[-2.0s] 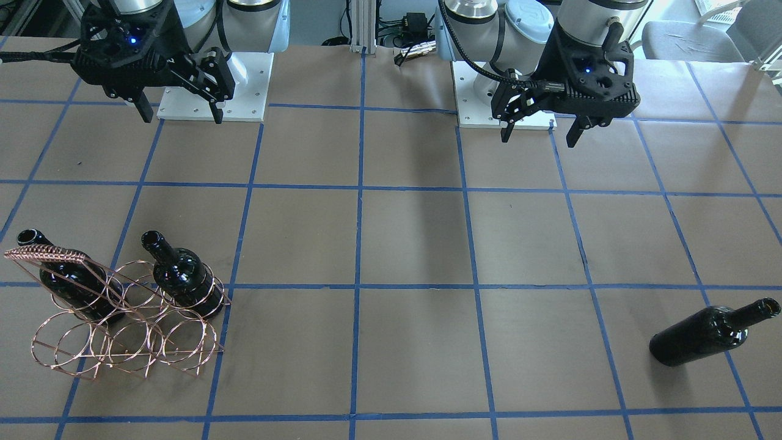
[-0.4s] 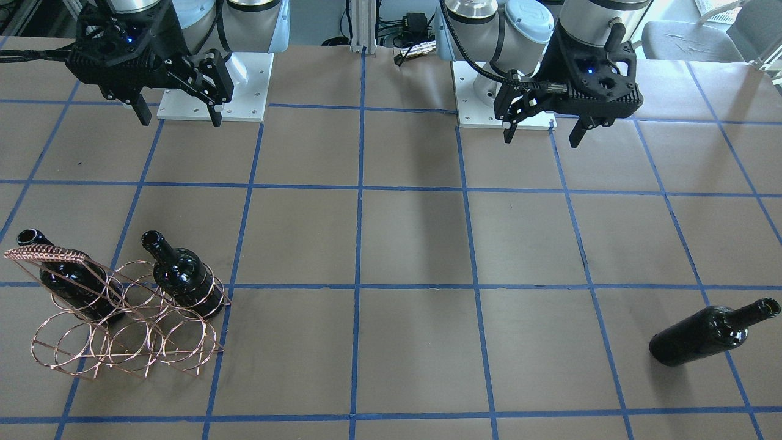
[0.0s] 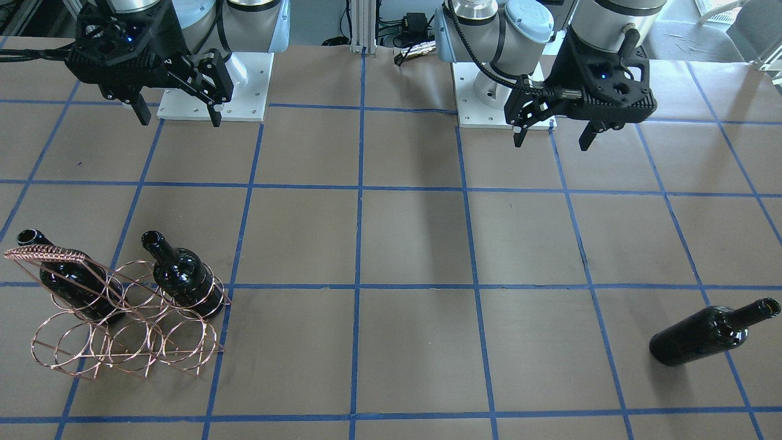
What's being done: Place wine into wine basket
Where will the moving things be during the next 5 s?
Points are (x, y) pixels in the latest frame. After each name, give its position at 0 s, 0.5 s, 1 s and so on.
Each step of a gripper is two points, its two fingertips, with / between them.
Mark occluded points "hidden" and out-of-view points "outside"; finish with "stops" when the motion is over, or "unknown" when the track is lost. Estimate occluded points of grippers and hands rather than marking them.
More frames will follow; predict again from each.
dark wine bottle: (707, 334) (707, 334) (707, 334) (707, 334) (707, 334) (707, 334) (707, 334) (707, 332) (705, 329) (703, 324) (622, 296)
robot's left gripper: (606, 158)/(546, 154) (710, 190)/(648, 185) outside/(725, 228) outside/(743, 274) outside/(741, 304) outside/(743, 320) outside/(738, 323) (774, 325)/(738, 323) (754, 320)/(735, 319) (750, 313)/(732, 312) (687, 300)/(668, 299)

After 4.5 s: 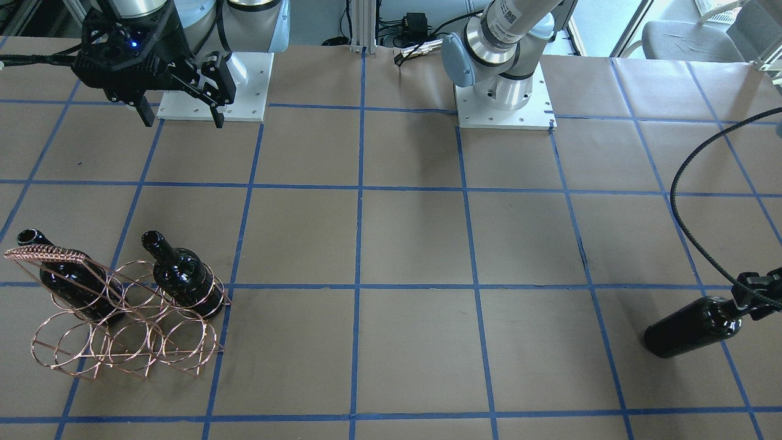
dark wine bottle: (703, 324) (622, 296) (541, 269) (477, 242) (433, 217) (422, 210) stops
robot's left gripper: (750, 313)/(732, 312) (687, 300)/(668, 299) (588, 267)/(569, 266) (489, 226)/(471, 225) (444, 205)/(426, 203) (438, 201)/(421, 199) (446, 202)/(417, 198) (480, 200)/(425, 195) (568, 209)/(511, 212) (635, 190)/(577, 195) (645, 168)/(589, 174)
robot's right gripper: (217, 131)/(152, 129) (216, 131)/(152, 129) (216, 131)/(151, 129) (216, 131)/(152, 129) (215, 131)/(151, 129) (215, 131)/(151, 129) (215, 131)/(151, 129) (217, 127)/(152, 126) (233, 128)/(169, 128) (242, 146)/(179, 146) (264, 138)/(202, 140)

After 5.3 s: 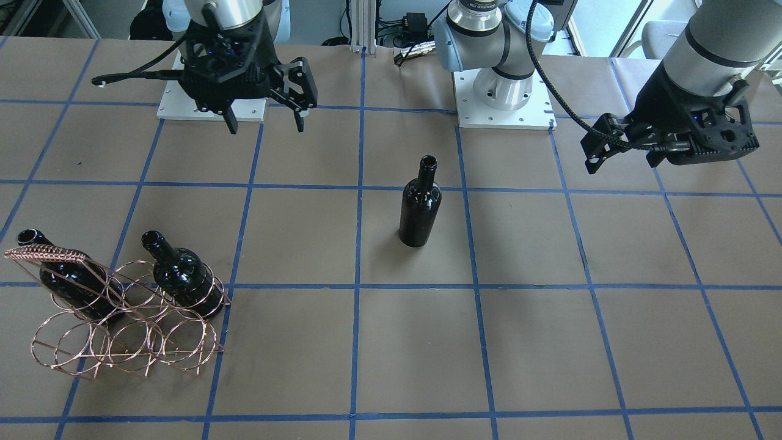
robot's left gripper: (651, 162)/(594, 169) (652, 161)/(596, 167) (656, 161)/(600, 167) (656, 162)/(601, 168) (656, 162)/(600, 168) (657, 162)/(602, 167) (656, 160)/(601, 166) (655, 159)/(600, 164) (657, 157)/(602, 162) (665, 156)/(610, 160) (664, 156)/(609, 159)
robot's right gripper: (329, 136)/(269, 137) (431, 147)/(378, 141) (448, 163)/(398, 157) (440, 174)/(395, 169) (447, 180)/(400, 176) (436, 188)/(401, 185) (434, 189)/(404, 186) (434, 189)/(405, 186) (432, 189)/(410, 187) (433, 189)/(413, 186) (434, 185)/(416, 183)

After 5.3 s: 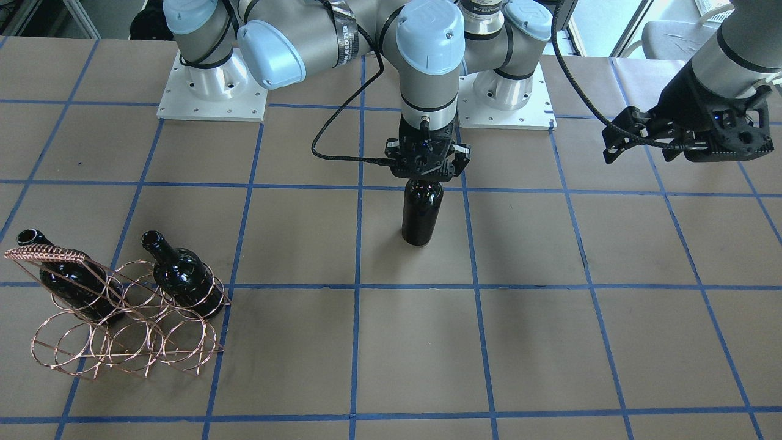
dark wine bottle: (423, 205) (414, 196) (348, 176) (247, 156) (150, 140) (119, 176) (92, 211) (95, 229) (99, 246) (102, 254) (105, 254)
robot's left gripper: (663, 156)/(609, 159) (664, 157)/(609, 158) (663, 157)/(608, 159) (654, 159)/(600, 159) (621, 153)/(566, 153) (592, 143)/(536, 142) stops
robot's right gripper: (433, 184)/(415, 182) (423, 171)/(405, 169) (355, 152)/(335, 150) (214, 127)/(191, 126) (116, 108)/(91, 108) (77, 136)/(52, 137) (71, 180)/(45, 181) (71, 214)/(45, 215) (75, 228)/(49, 229) (78, 231)/(53, 232) (82, 230)/(57, 232)

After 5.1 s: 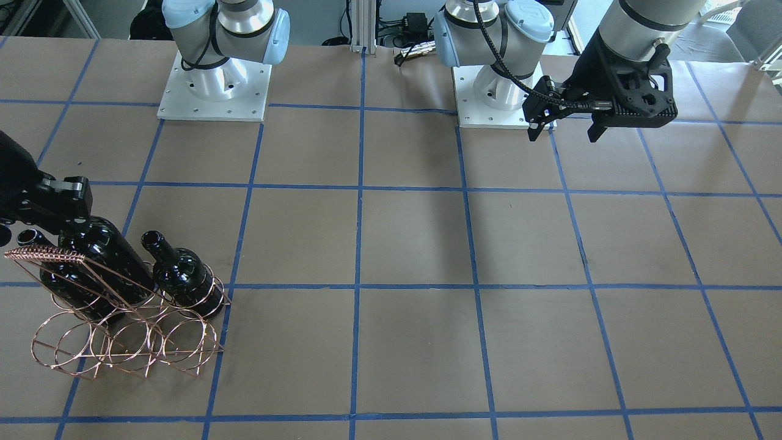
dark wine bottle: (105, 254) (108, 258) (111, 262) (117, 267) (122, 271) (126, 275) stops
robot's right gripper: (82, 230)/(57, 232) (86, 236)/(62, 237) (94, 244)/(70, 246) (98, 251)/(75, 253) (104, 258)/(81, 259) (108, 261)/(86, 263) (113, 263)/(90, 265) (117, 258)/(61, 262) (115, 194)/(42, 197) (215, 132)/(145, 128) (234, 136)/(167, 134)

